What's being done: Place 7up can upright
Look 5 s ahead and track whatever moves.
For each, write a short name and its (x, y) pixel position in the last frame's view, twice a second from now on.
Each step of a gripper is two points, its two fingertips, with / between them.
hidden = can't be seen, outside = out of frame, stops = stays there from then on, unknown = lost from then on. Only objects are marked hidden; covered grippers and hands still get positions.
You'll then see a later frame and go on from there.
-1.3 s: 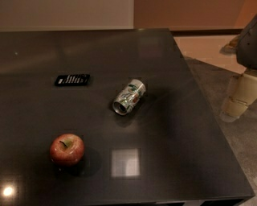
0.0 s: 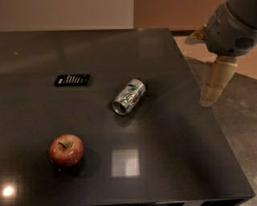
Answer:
silver and green 7up can: (129, 97) (129, 97) (129, 97) (129, 97) (129, 97) (129, 97) (132, 97) (138, 97) (140, 99) stops
robot gripper with beige fingers: (185, 42)/(205, 105) (163, 44)/(192, 104) (144, 50)/(180, 104) (125, 58)/(167, 105) (110, 67)/(157, 107) (103, 79)/(154, 111) (107, 92)/(162, 121) (117, 106)/(174, 133) (131, 115)/(193, 142) (141, 113)/(201, 144) (149, 101)/(211, 138)

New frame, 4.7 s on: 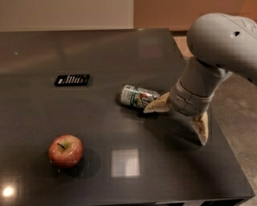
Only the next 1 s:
robot gripper with beige fingers: (144, 112)/(204, 145) (152, 96)/(215, 135) (160, 79)/(226, 125)

